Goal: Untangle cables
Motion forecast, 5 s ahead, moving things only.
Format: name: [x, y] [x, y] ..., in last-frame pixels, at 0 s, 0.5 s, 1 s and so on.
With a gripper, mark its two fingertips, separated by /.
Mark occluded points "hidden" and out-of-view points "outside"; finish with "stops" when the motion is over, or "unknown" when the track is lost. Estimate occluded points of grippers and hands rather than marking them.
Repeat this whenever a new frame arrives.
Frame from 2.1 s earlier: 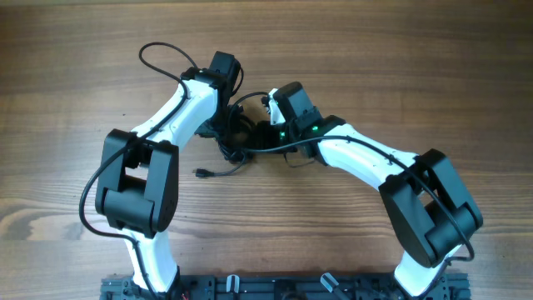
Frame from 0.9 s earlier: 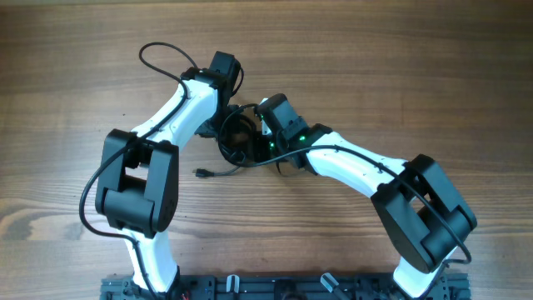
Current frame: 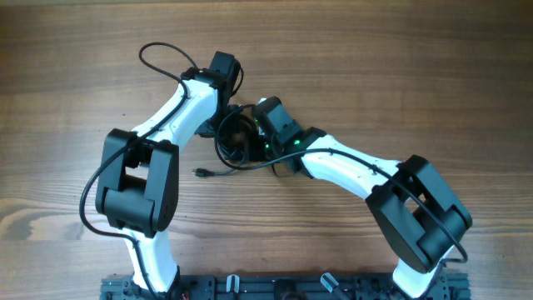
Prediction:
tangled black cable bundle: [232, 140] [232, 140] [231, 140] [230, 140] [239, 134] [247, 129] [240, 133] [239, 133] [238, 132] [241, 129] [245, 123]
robot's left gripper: [218, 133]/[223, 133] [217, 133]/[222, 133] [217, 134]/[222, 133] [216, 133]/[221, 133] [227, 132]/[229, 132] [236, 129]/[237, 129] [223, 129]/[224, 129] [222, 129]/[223, 129] [222, 129]/[223, 129] [220, 128]/[220, 128] [227, 127]/[227, 127]
robot's right gripper: [245, 146]/[250, 146] [243, 149]/[248, 149] [240, 152]/[249, 153] [239, 154]/[243, 154] [256, 137]/[256, 137] [268, 123]/[268, 123] [294, 104]/[301, 106] [267, 133]/[278, 135] [254, 141]/[264, 143] [251, 142]/[251, 142] [261, 120]/[261, 120]

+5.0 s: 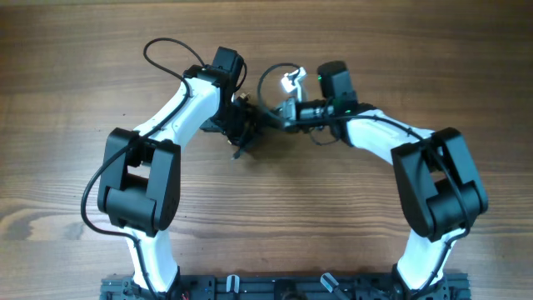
tangled black cable bundle: [245, 123] [248, 122] [247, 118] [246, 118] [243, 121] [246, 119] [248, 119] [250, 118] [244, 121] [232, 125] [232, 125]
robot's left gripper: [227, 127]/[227, 127] [227, 127]/[228, 127] [229, 118]/[230, 118] [225, 126]/[226, 126] [221, 114]/[221, 114] [223, 113]/[226, 112] [233, 129]/[233, 129] [233, 128]/[234, 128] [226, 127]/[227, 127] [209, 132]/[209, 132] [209, 132]/[209, 132]
robot's right gripper: [261, 120]/[261, 120] [275, 110]/[275, 110] [274, 88]/[274, 88] [266, 96]/[266, 97] [263, 95]/[263, 95] [264, 102]/[264, 102] [269, 95]/[269, 95] [282, 95]/[282, 95] [293, 107]/[293, 108] [326, 102]/[334, 115] [264, 123]/[274, 127]

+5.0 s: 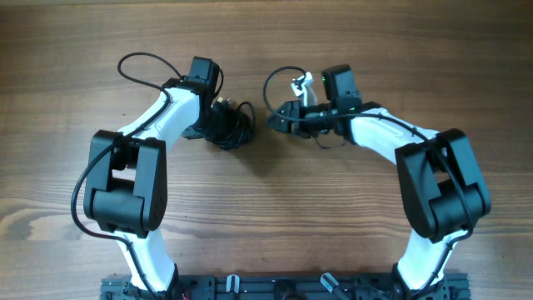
tangled black cable bundle: [232, 125] [231, 125] [228, 120] [229, 120] [229, 123] [228, 125] [229, 129] [233, 134] stops
robot's left gripper: [209, 132]/[209, 132] [209, 132]/[209, 132] [208, 130]/[209, 130] [208, 130]/[208, 130] [207, 130]/[208, 130] [209, 130]/[209, 130] [214, 133]/[214, 133] [224, 136]/[224, 136] stops
robot's right gripper: [264, 123]/[274, 127] [247, 126]/[255, 125] [238, 88]/[238, 88] [264, 82]/[267, 84] [264, 107]/[273, 111] [261, 147]/[275, 152] [258, 121]/[267, 130] [249, 118]/[253, 127] [270, 128]/[276, 140] [261, 134]/[267, 144] [248, 131]/[251, 137]

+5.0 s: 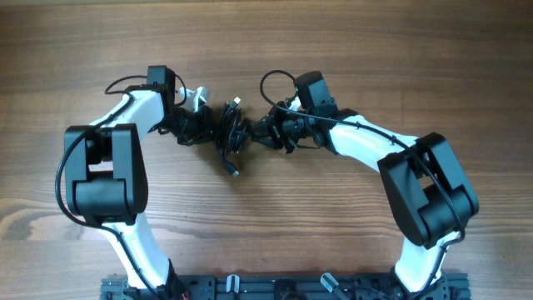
tangled black cable bundle: [233, 135] [237, 136] [251, 137] [256, 134] [251, 119] [247, 113] [254, 113] [247, 114] [233, 113] [223, 112] [220, 112]
robot's left gripper: [224, 135]/[224, 135] [225, 135]/[225, 135] [231, 135]/[231, 135] [235, 134]/[235, 134] [231, 123]/[231, 123] [226, 107]/[226, 107] [232, 109]/[232, 109] [231, 108]/[231, 108] [205, 111]/[205, 111] [200, 112]/[201, 112] [193, 113]/[194, 113]
robot's right gripper: [248, 131]/[251, 137] [264, 146]/[264, 147] [294, 149]/[294, 150] [312, 137]/[312, 137] [305, 113]/[305, 114] [284, 104]/[284, 104] [312, 122]/[312, 123] [320, 99]/[324, 101] [312, 90]/[324, 95] [258, 110]/[274, 112] [239, 132]/[255, 127]

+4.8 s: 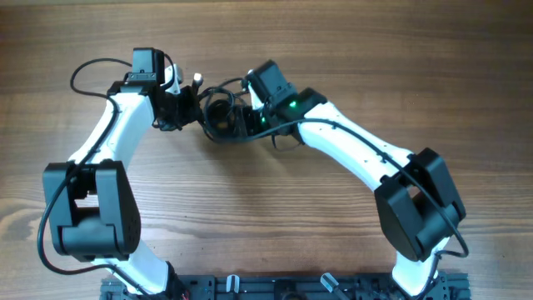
tangled black cable bundle: [222, 112] [216, 111] [212, 110] [206, 109] [205, 109] [205, 109] [205, 108] [205, 108] [208, 108] [220, 108] [237, 112]
robot's left gripper: [199, 113]/[199, 113] [193, 112]/[193, 111] [192, 110]/[192, 110] [186, 109]/[186, 109] [185, 110]/[185, 109] [185, 110]/[185, 109] [185, 110]/[185, 109] [184, 109]/[185, 109] [184, 109]/[185, 109] [185, 110]/[185, 109] [197, 111]/[197, 111]
robot's right gripper: [238, 127]/[254, 124] [233, 126]/[250, 118] [224, 131]/[240, 122] [213, 131]/[228, 120] [214, 133]/[229, 122] [221, 145]/[236, 132] [215, 141]/[232, 125] [224, 133]/[225, 133] [234, 134]/[235, 134] [329, 121]/[330, 120] [365, 123]/[366, 123]

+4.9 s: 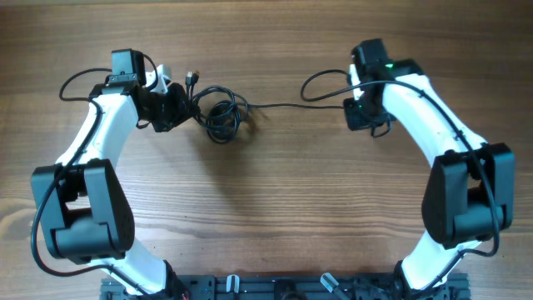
tangled black cable bundle: [235, 112] [247, 116] [261, 116] [266, 117] [268, 118] [268, 118] [268, 118] [266, 120] [266, 120] [265, 120] [259, 122]
robot's left gripper: [196, 111]/[196, 110] [211, 115]/[212, 115] [215, 126]/[232, 119] [205, 128]/[232, 120] [234, 112]/[234, 112] [238, 110]/[238, 110] [237, 113]/[237, 113] [239, 112]/[239, 112] stops
robot's right gripper: [363, 123]/[364, 123] [374, 122]/[376, 122] [377, 117]/[378, 117] [373, 116]/[383, 117] [350, 102]/[368, 104] [297, 106]/[307, 106] [277, 103]/[288, 104] [269, 110]/[280, 112] [274, 110]/[284, 112] [273, 115]/[282, 116] [270, 122]/[270, 122]

